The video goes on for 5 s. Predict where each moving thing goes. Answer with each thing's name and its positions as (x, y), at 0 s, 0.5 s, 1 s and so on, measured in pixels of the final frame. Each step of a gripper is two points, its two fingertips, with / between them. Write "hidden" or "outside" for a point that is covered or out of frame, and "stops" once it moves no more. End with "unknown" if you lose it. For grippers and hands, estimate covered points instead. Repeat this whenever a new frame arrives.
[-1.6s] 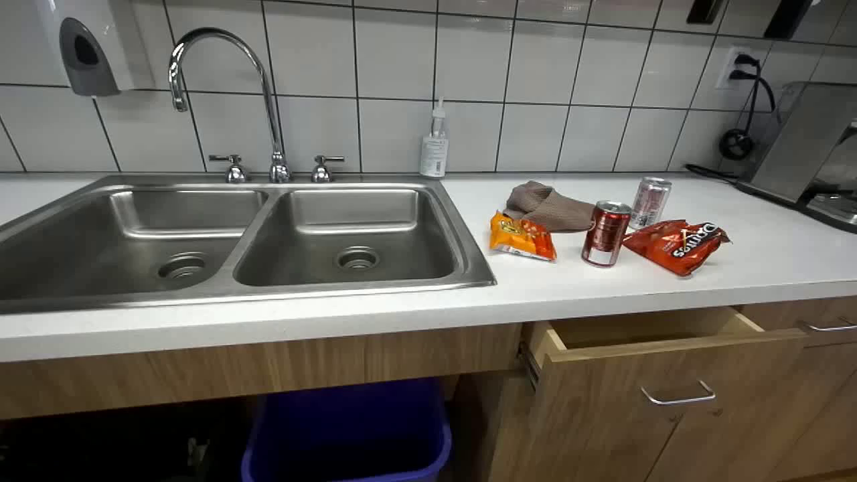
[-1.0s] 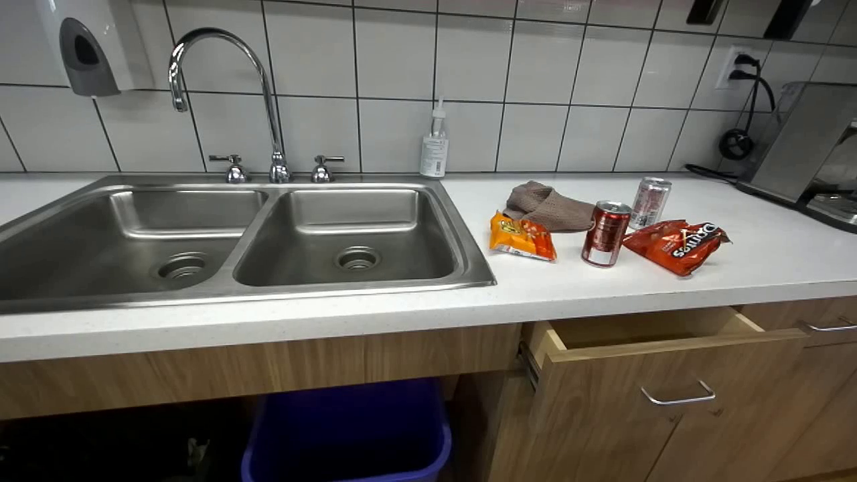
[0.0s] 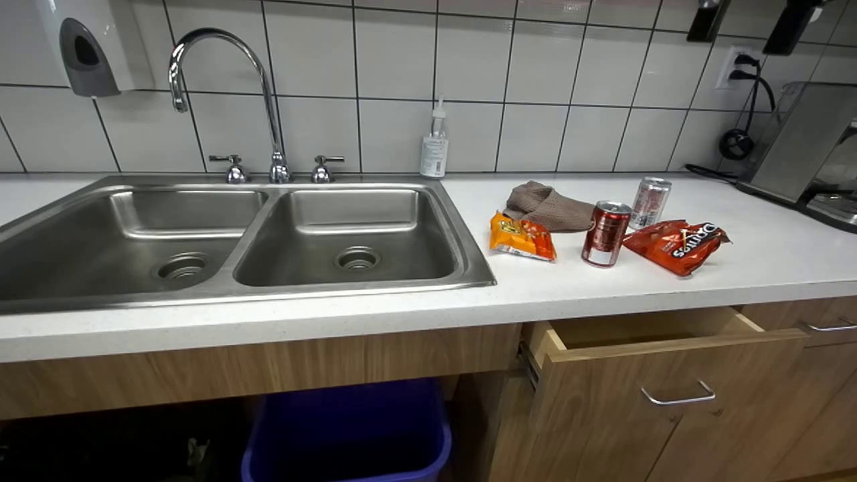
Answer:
gripper: (769, 53)/(702, 42) (764, 122)/(699, 120) (765, 177)/(703, 181) (766, 218)/(707, 226) (766, 219)/(706, 226) (763, 227)/(704, 235) (739, 261)/(684, 269) (716, 286)/(667, 295) (703, 300)/(660, 312) (690, 314)/(651, 328) (676, 319)/(638, 333)

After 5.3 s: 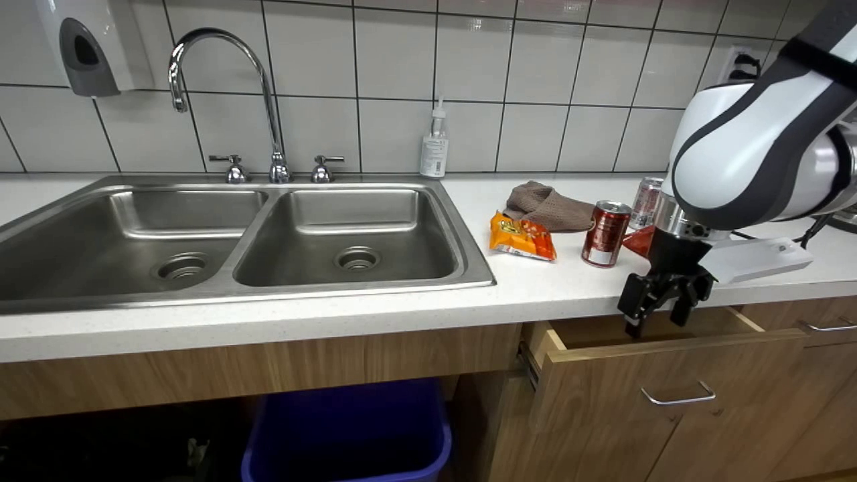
gripper: (673, 323)/(634, 336) (674, 328)/(631, 337) (685, 338)/(637, 345) (696, 343)/(646, 349) (729, 363)/(672, 367) (737, 361)/(679, 365) (720, 341)/(664, 345) (706, 344)/(653, 350) (706, 350)/(653, 357) (703, 349)/(653, 357) (698, 345)/(649, 355)

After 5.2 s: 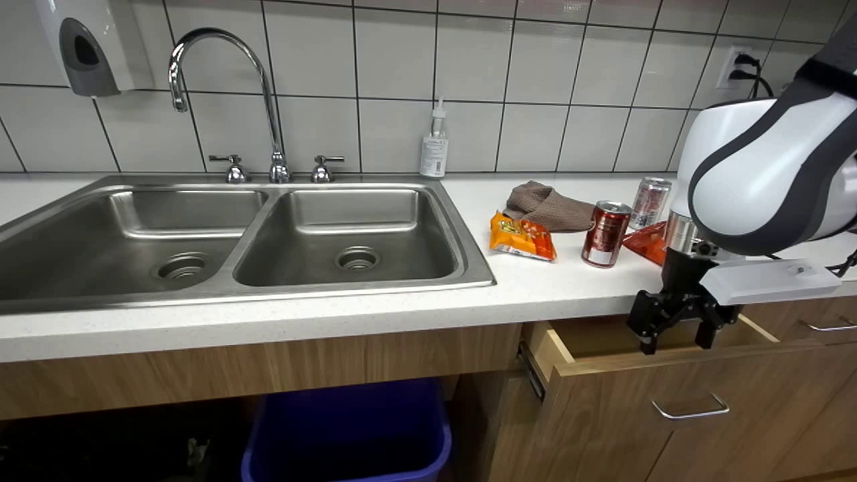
wooden drawer with metal handle: (666, 372) (666, 372) (671, 379) (677, 386) (683, 393) (688, 398) stops
gripper: (698, 346)/(649, 356) (701, 349)/(652, 359) (708, 354)/(657, 364) (722, 367)/(670, 377) (741, 381)/(686, 392) (751, 364)/(693, 373) (761, 323)/(699, 326) (777, 275)/(712, 269) (790, 248)/(724, 238) (788, 227)/(724, 217) (780, 220)/(721, 213)

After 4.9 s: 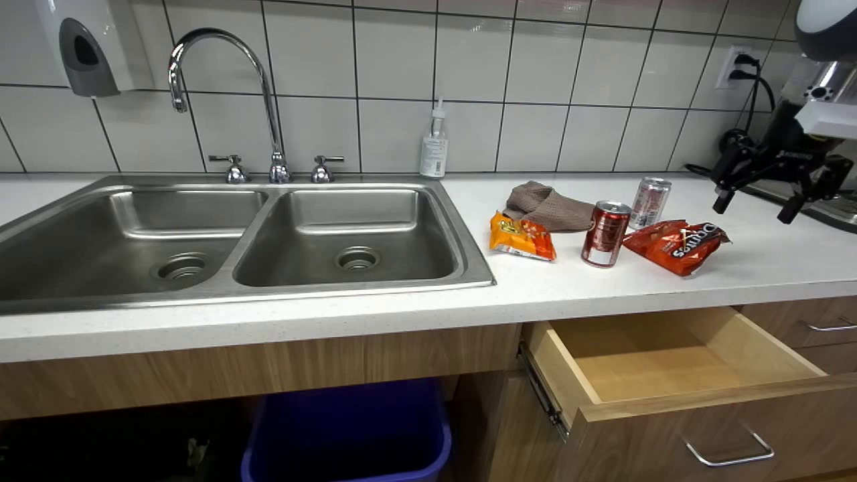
gripper: (781, 220)/(722, 213) (765, 219)/(712, 216) (763, 218)/(710, 216) (760, 222)/(708, 219) (756, 227)/(704, 224) (742, 224)/(693, 223) (721, 221)/(674, 220) (704, 228)/(660, 227) (702, 235)/(658, 235) (705, 236)/(660, 237) (713, 243)/(668, 246)

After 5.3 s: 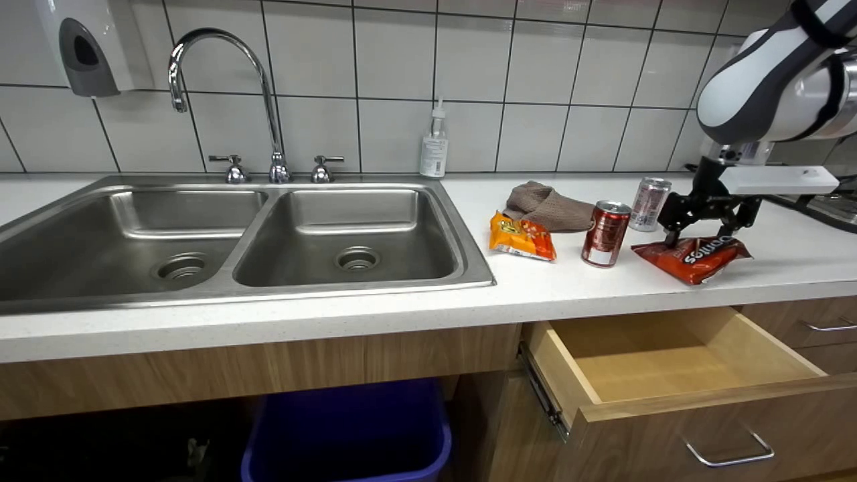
red Doritos chip bag: (691, 257) (702, 266) (711, 270) (719, 273) (721, 275) (722, 276) (722, 276) (726, 278) (728, 290) (714, 352) (686, 356)
gripper: (718, 246)/(673, 249) (732, 251)/(686, 254) (755, 255)/(706, 259) (779, 255)/(727, 258) (769, 258)/(718, 262) (740, 249)/(692, 254) (723, 254)/(678, 260) (723, 259)/(678, 265) (733, 266)/(689, 273) (747, 273)/(702, 282) (753, 273)/(708, 282)

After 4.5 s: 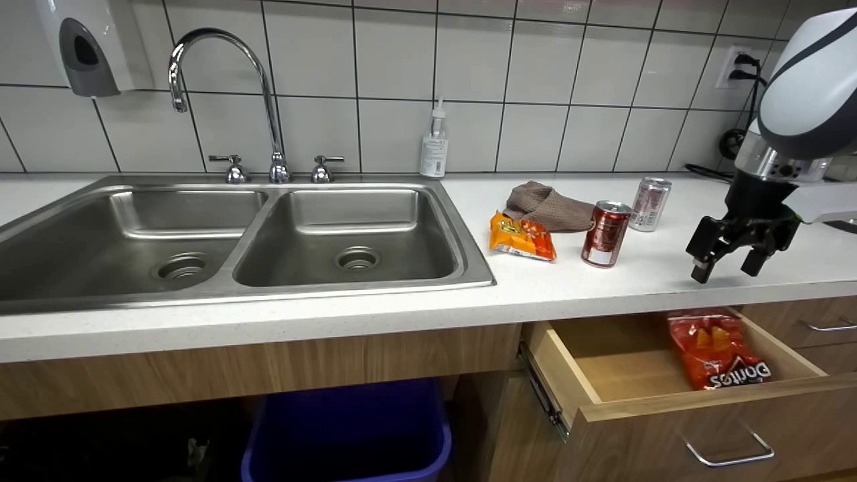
red Doritos chip bag: (716, 352) (688, 356) stops
gripper: (746, 273)/(702, 281) (753, 273)/(708, 282) (750, 258)/(704, 265) (718, 215)/(674, 221) (673, 189)/(632, 197) (629, 185)/(591, 195) (620, 189)/(583, 198) (620, 189)/(583, 198) (610, 186)/(575, 197) (575, 180)/(544, 191) (547, 192)/(517, 203)

